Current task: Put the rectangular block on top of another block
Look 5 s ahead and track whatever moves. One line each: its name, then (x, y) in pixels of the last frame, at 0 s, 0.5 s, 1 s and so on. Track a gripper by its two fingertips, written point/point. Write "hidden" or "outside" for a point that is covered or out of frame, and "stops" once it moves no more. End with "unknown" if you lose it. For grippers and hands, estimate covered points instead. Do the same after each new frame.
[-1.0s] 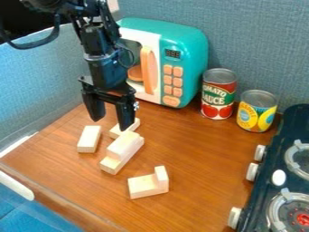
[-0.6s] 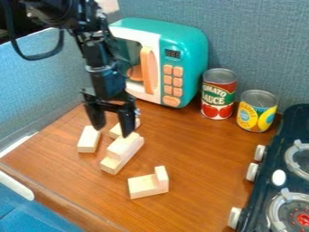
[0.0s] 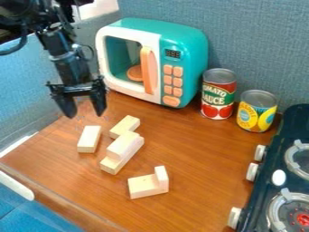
rectangular wooden block: (89, 139) (89, 139) (89, 139) (85, 131) (73, 105) (116, 113) (125, 128) (124, 127) (123, 127) (118, 132) (115, 136)
black robot gripper: (71, 117)/(100, 115) (71, 135)/(103, 135) (76, 142)/(107, 141) (73, 133)/(99, 133) (62, 108)/(85, 110) (106, 112)/(126, 119) (116, 125)/(135, 132) (114, 125)/(134, 131) (112, 125)/(132, 131) (106, 129)/(129, 134) (102, 131)/(127, 136)

